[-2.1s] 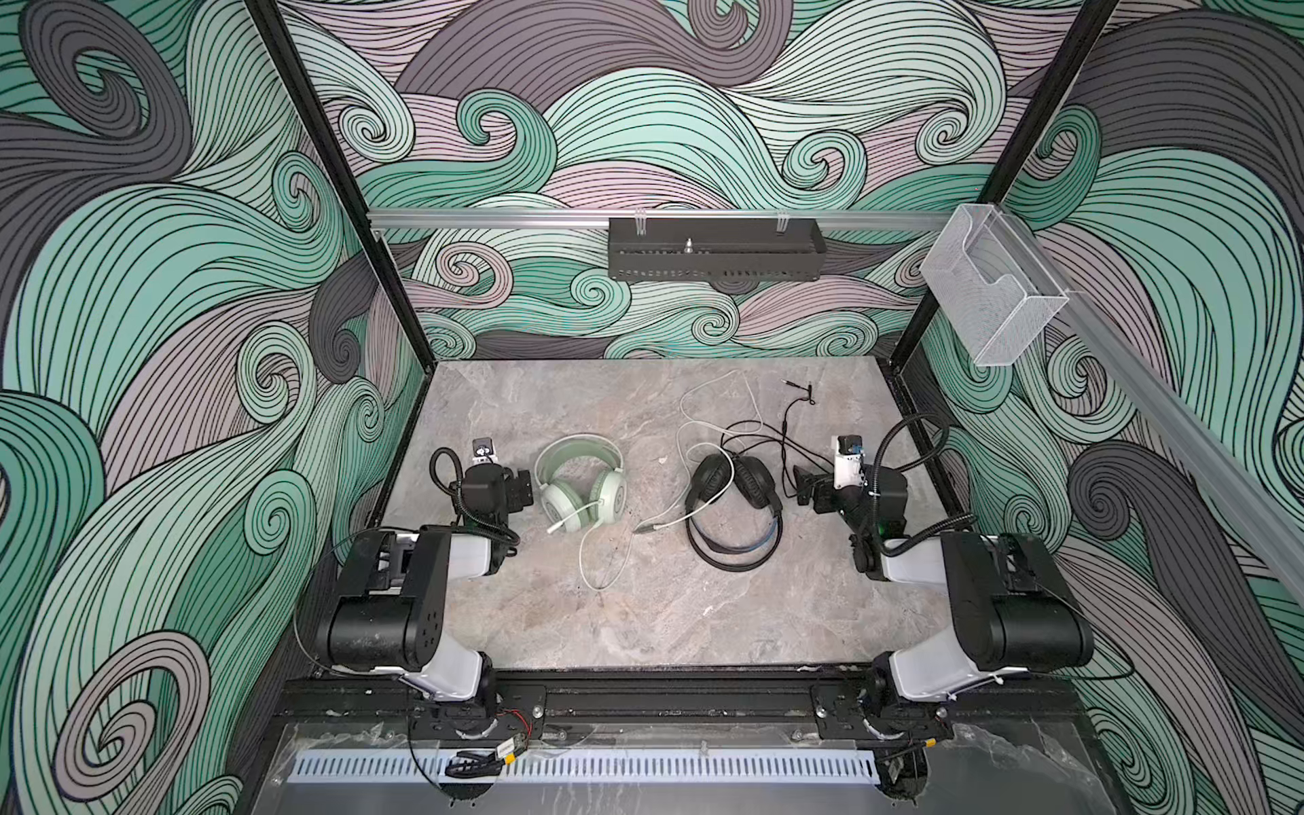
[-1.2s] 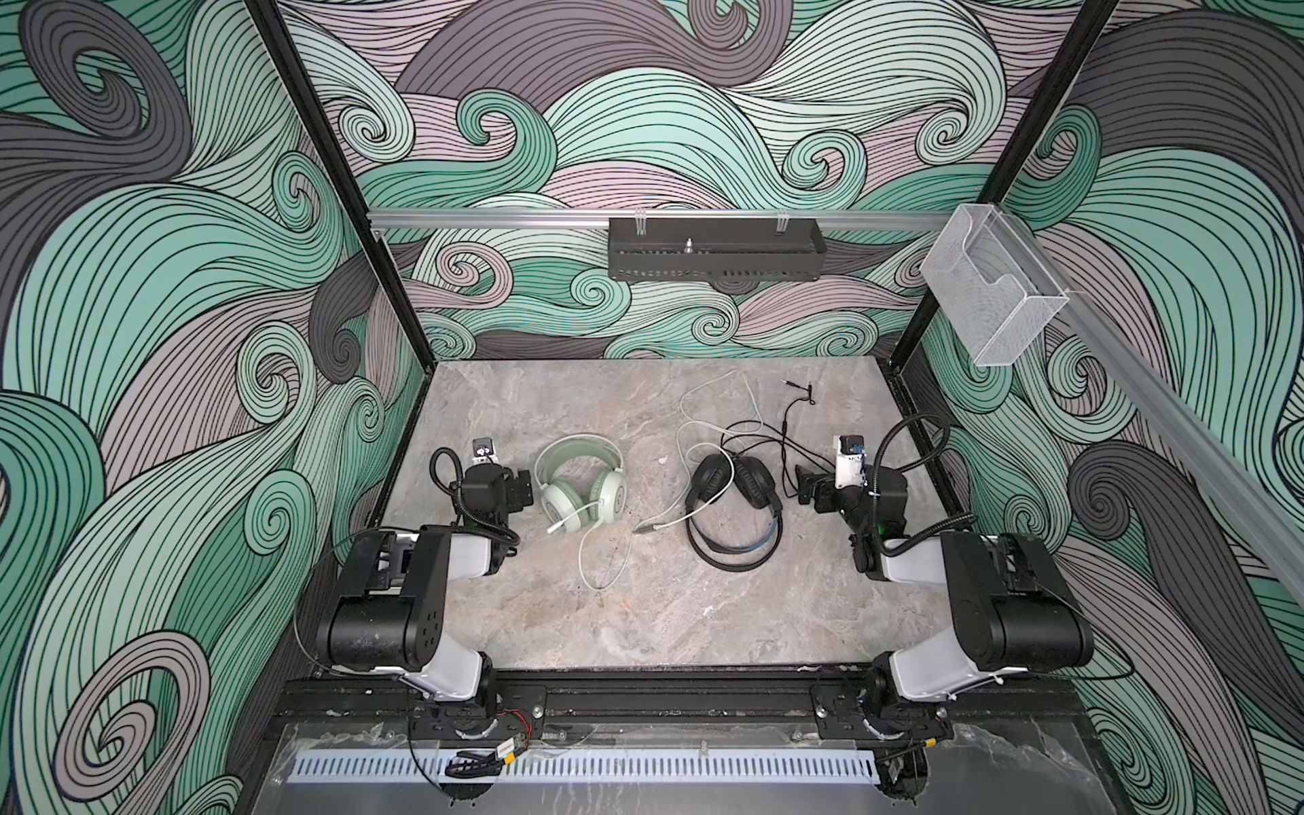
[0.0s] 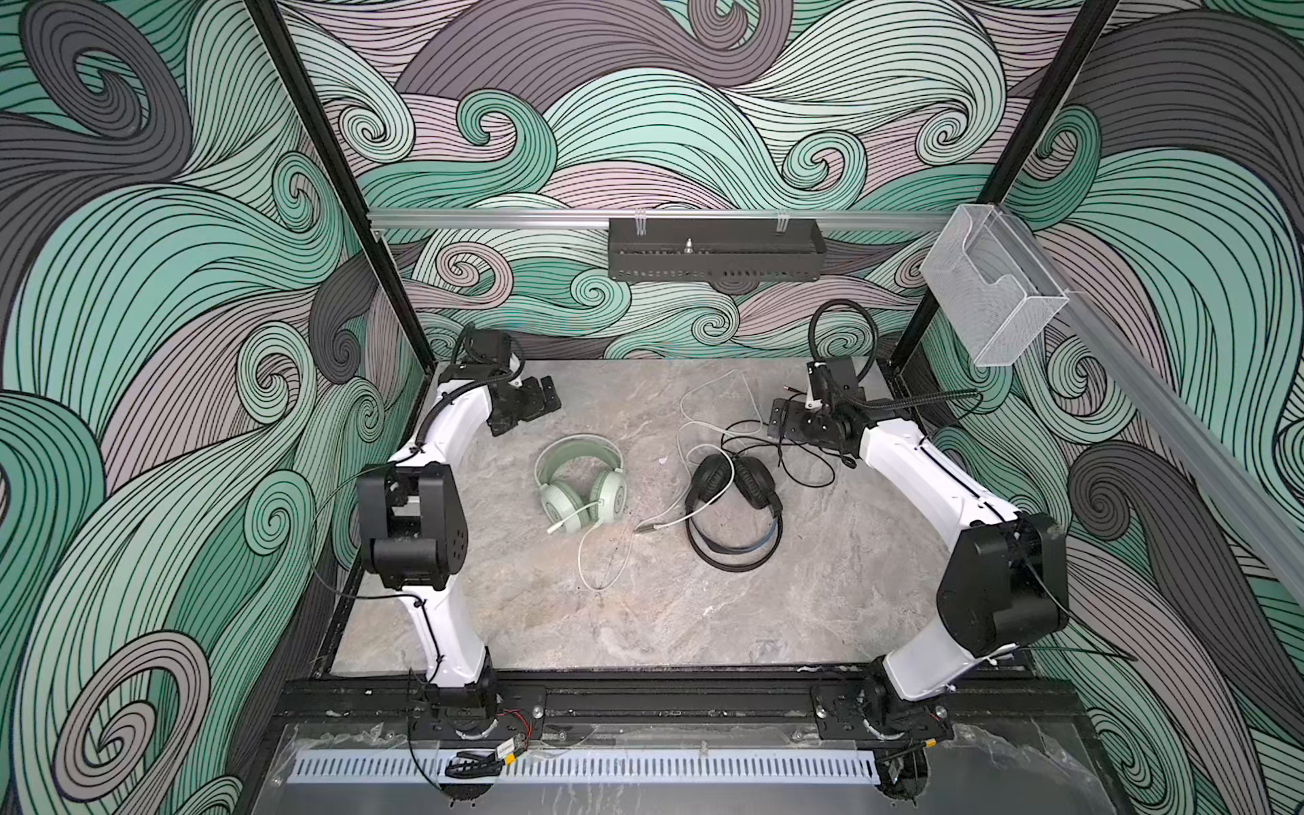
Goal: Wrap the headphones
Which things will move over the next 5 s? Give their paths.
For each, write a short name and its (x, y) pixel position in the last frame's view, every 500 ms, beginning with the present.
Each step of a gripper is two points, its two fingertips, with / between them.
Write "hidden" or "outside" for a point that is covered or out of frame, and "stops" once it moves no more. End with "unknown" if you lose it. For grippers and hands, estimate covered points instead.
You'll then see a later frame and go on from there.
robot's left gripper: (521, 422)/(562, 403) (535, 433)/(576, 418) (541, 445)/(582, 429) (551, 445)/(591, 431) (560, 443)/(601, 432) (640, 440)/(681, 443) (647, 496)/(690, 504) (640, 496)/(683, 506) (683, 447)/(722, 468) (709, 448)/(746, 465) (677, 541)/(726, 537)
robot's right gripper: (773, 420)/(821, 430) (813, 475)/(868, 474) (887, 489)/(944, 481) (914, 476)/(971, 461) (859, 404)/(912, 378) (809, 405)/(858, 370) (811, 426)/(855, 382) (793, 383)/(829, 333) (792, 387)/(855, 351) (800, 404)/(863, 381) (804, 423)/(864, 410)

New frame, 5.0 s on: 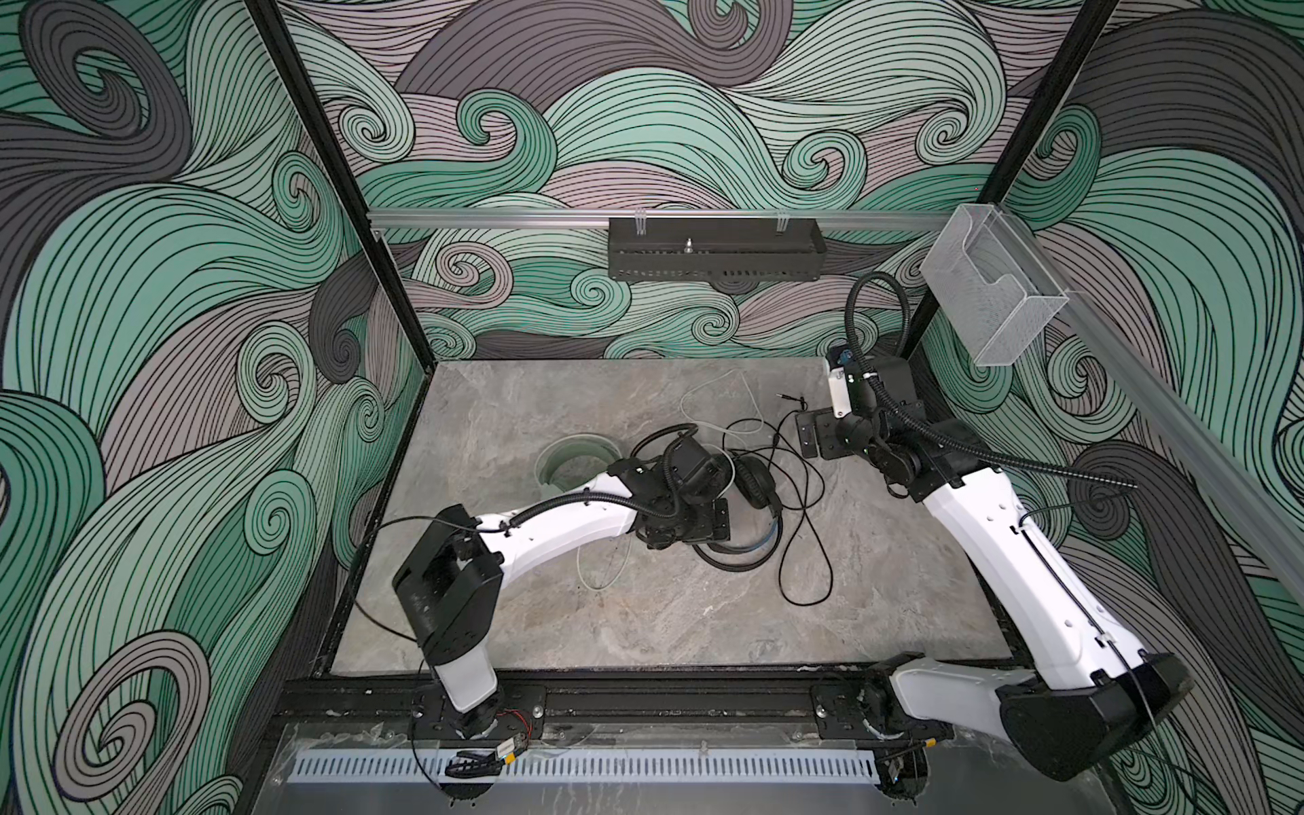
black wired headphones with blue headband lining: (733, 509) (733, 509) (733, 509) (739, 518) (705, 469) (681, 465) (703, 486) (724, 500) (736, 512) (768, 492) (778, 524)
robot's left gripper: (679, 541)/(729, 535) (697, 575)/(741, 552) (709, 569)/(747, 544) (713, 554)/(715, 553) (648, 429)/(650, 430) (597, 419)/(598, 420) (646, 419)/(648, 420) (679, 431)/(680, 433) (687, 445)/(688, 446) (649, 452)/(688, 487) (597, 466)/(640, 481)
robot's right gripper: (803, 425)/(863, 412) (820, 432)/(883, 421) (809, 443)/(871, 425) (808, 445)/(871, 424) (793, 444)/(852, 425) (755, 446)/(797, 416) (729, 448)/(762, 415) (722, 477)/(750, 448) (726, 476)/(737, 465) (753, 470)/(770, 460) (739, 516)/(751, 498)

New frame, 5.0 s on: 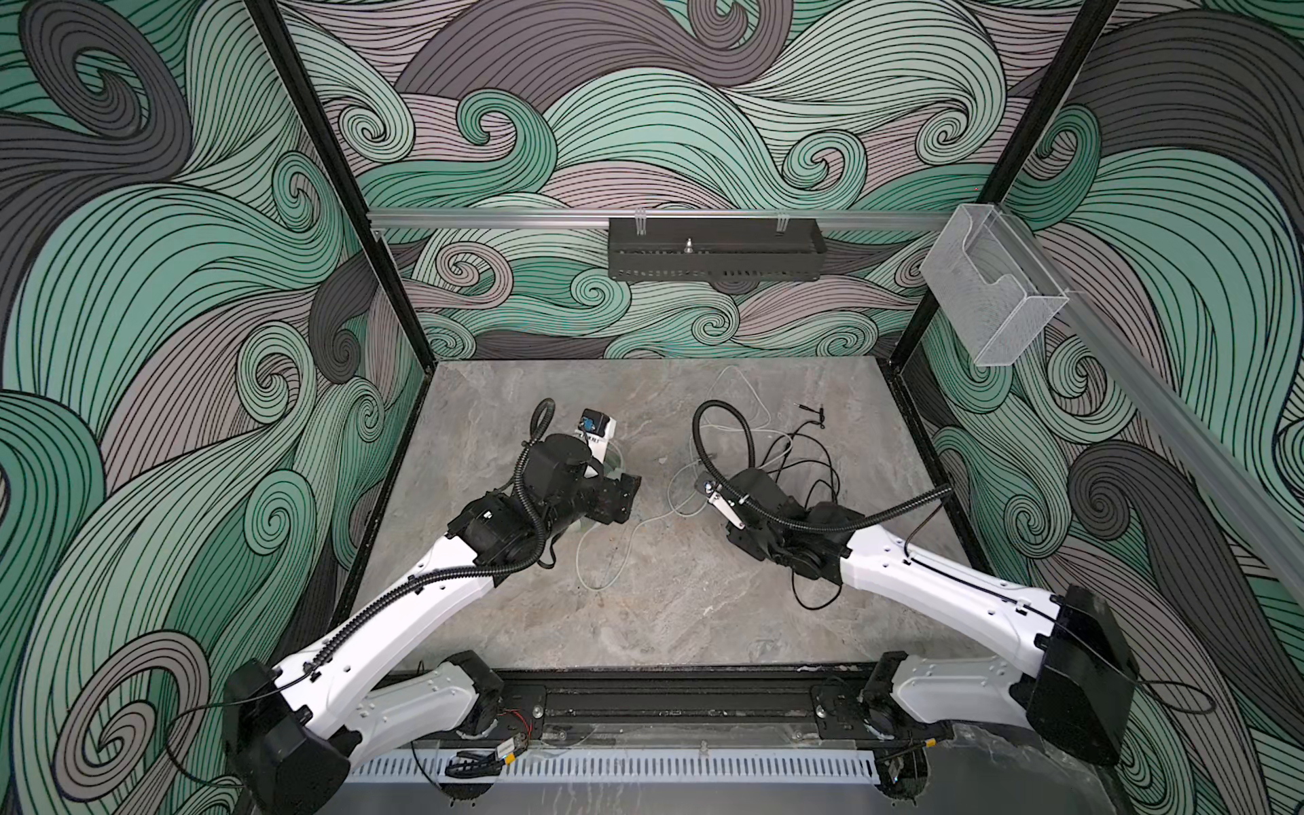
black wired headphones with blue headband lining: (778, 524) (750, 559) (736, 564) (736, 564) (736, 564) (736, 564) (730, 543) (682, 468) (635, 398) (638, 382) (635, 370)
robot's left gripper: (597, 466)/(639, 481) (580, 465)/(623, 472) (604, 492)/(643, 491) (663, 535)/(698, 541) (671, 540)/(696, 548) (677, 541)/(686, 545) (670, 529)/(672, 529) (612, 408)/(614, 409) (552, 353)/(554, 353) stops
robot's right gripper: (739, 516)/(751, 498) (708, 583)/(724, 549) (717, 518)/(755, 486) (752, 495)/(800, 471) (762, 497)/(811, 476) (767, 496)/(817, 477) (771, 494)/(821, 474) (757, 456)/(798, 422) (730, 458)/(758, 422) (698, 478)/(719, 447) (697, 487)/(711, 466)

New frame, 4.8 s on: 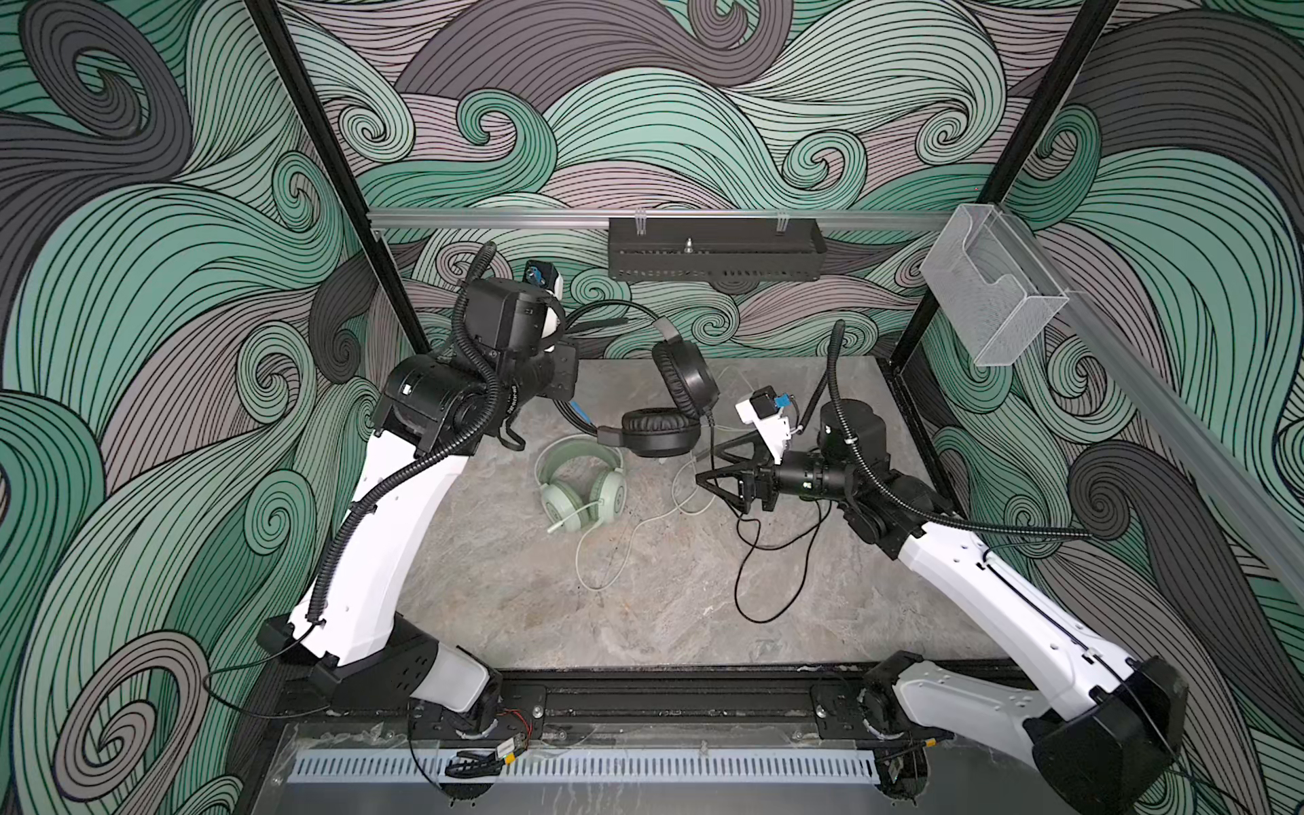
black wired headphones with blue headband lining: (642, 383) (623, 355) (599, 340) (620, 397) (641, 453) (668, 505) (687, 508) (700, 486) (709, 425) (715, 387) (717, 373)
robot's left gripper: (557, 351)/(559, 351) (541, 339)/(543, 339) (512, 336)/(514, 335) (509, 364)/(511, 363) (559, 407)/(561, 407) (606, 456)/(608, 457) (628, 453)/(630, 454) (633, 443)/(635, 444) (630, 376)/(632, 376) (631, 360)/(633, 361) (632, 356)/(634, 356)
robot's right gripper: (697, 479)/(713, 452) (695, 485)/(705, 472) (695, 490)/(701, 483) (735, 477)/(736, 476) (736, 418)/(737, 417) (700, 414)/(700, 412) (723, 415)/(733, 401) (729, 429)/(755, 400) (743, 436)/(780, 411) (719, 450)/(746, 424) (684, 451)/(704, 431)

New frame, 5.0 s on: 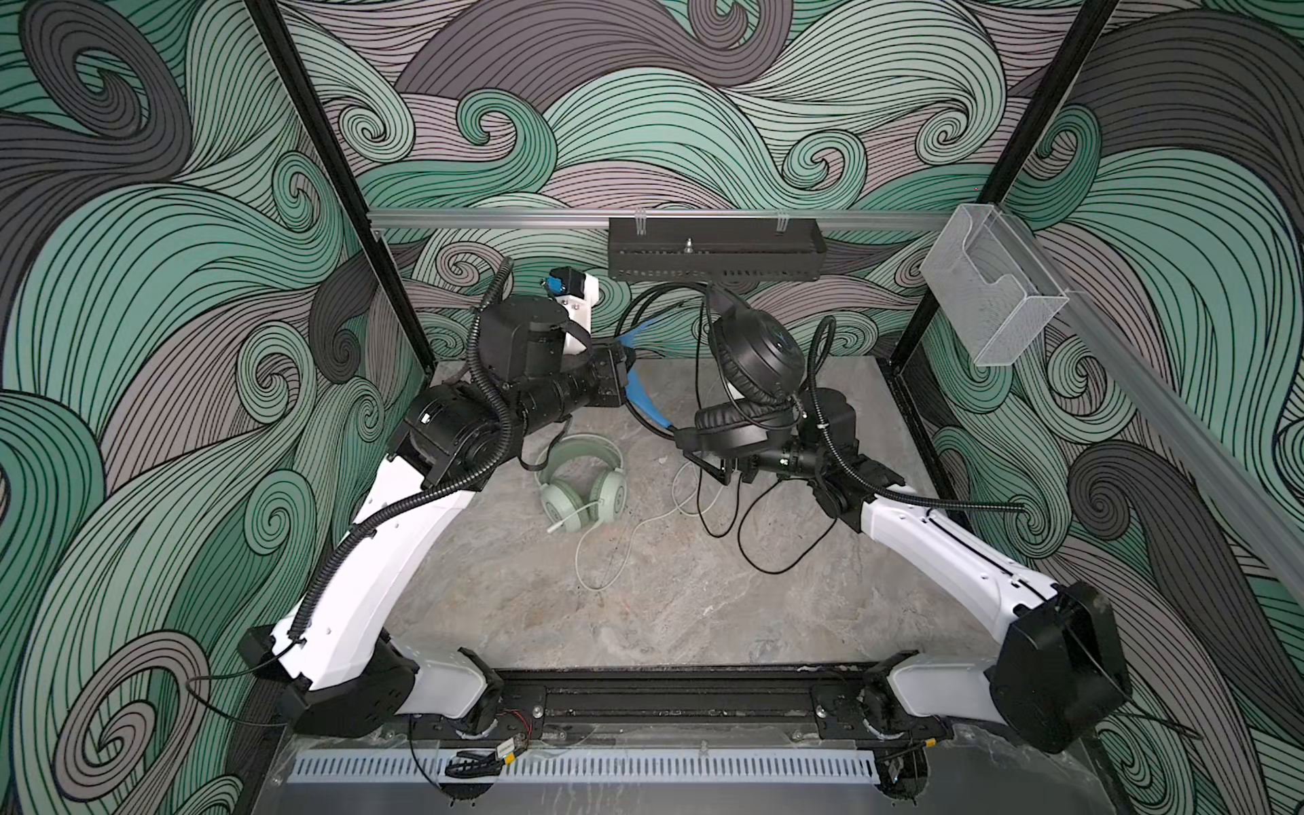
black wired headphones with blue headband lining: (717, 373) (715, 362) (697, 348) (667, 310) (662, 353) (664, 436) (676, 477) (688, 479) (709, 447) (722, 424) (726, 422)
robot's left gripper: (632, 356)/(634, 356) (630, 351)/(632, 351) (615, 357)/(617, 356) (595, 337)/(597, 336) (591, 364)/(593, 363) (591, 403)/(593, 404) (611, 428)/(612, 429) (618, 430)/(620, 431) (635, 382)/(637, 384) (639, 370)/(641, 370) (646, 373)/(648, 374)
robot's right gripper: (684, 451)/(704, 431) (673, 466)/(684, 457) (677, 474)/(677, 473) (684, 518)/(684, 517) (676, 505)/(677, 503) (707, 447)/(707, 446) (720, 423)/(721, 422) (740, 427)/(755, 411) (712, 439)/(731, 419) (752, 450)/(778, 423) (749, 457)/(777, 429)

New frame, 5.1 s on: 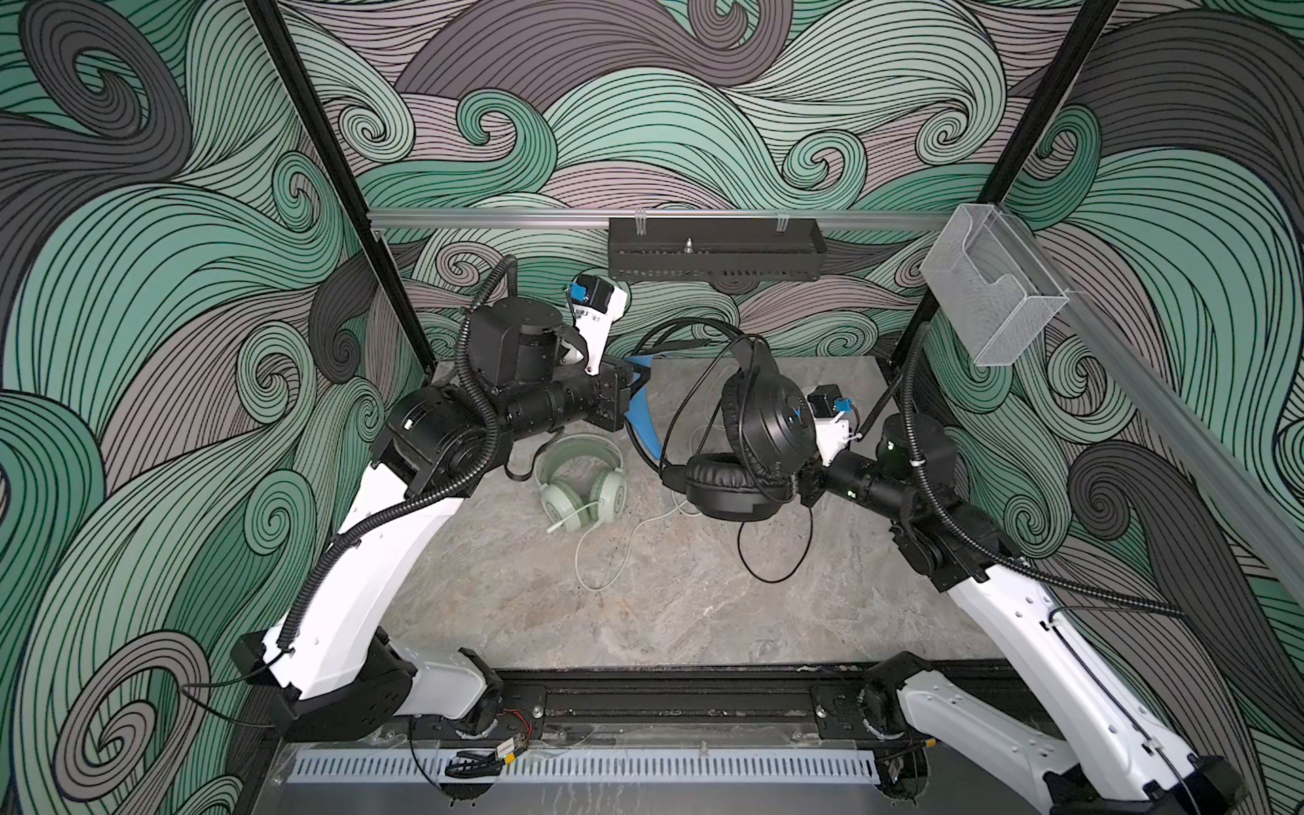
black wired headphones with blue headband lining: (727, 422) (733, 412) (733, 361) (689, 295) (672, 277) (665, 302) (667, 385) (672, 437) (678, 484) (696, 478) (725, 420)
robot's left gripper: (647, 373)/(648, 374) (653, 370)/(655, 370) (649, 337)/(651, 337) (603, 308)/(605, 307) (588, 306)/(590, 304) (586, 322)/(587, 321) (593, 373)/(595, 373) (612, 399)/(614, 400) (626, 431)/(627, 432) (631, 424)/(633, 425) (649, 352)/(651, 353)
robot's right gripper: (748, 453)/(775, 426) (727, 429)/(748, 412) (718, 426)/(723, 422) (712, 455)/(714, 453) (707, 491)/(707, 490) (682, 507)/(683, 506) (701, 459)/(701, 457) (716, 433)/(716, 431) (722, 422)/(723, 418) (748, 414)/(755, 404) (722, 407)/(734, 397)

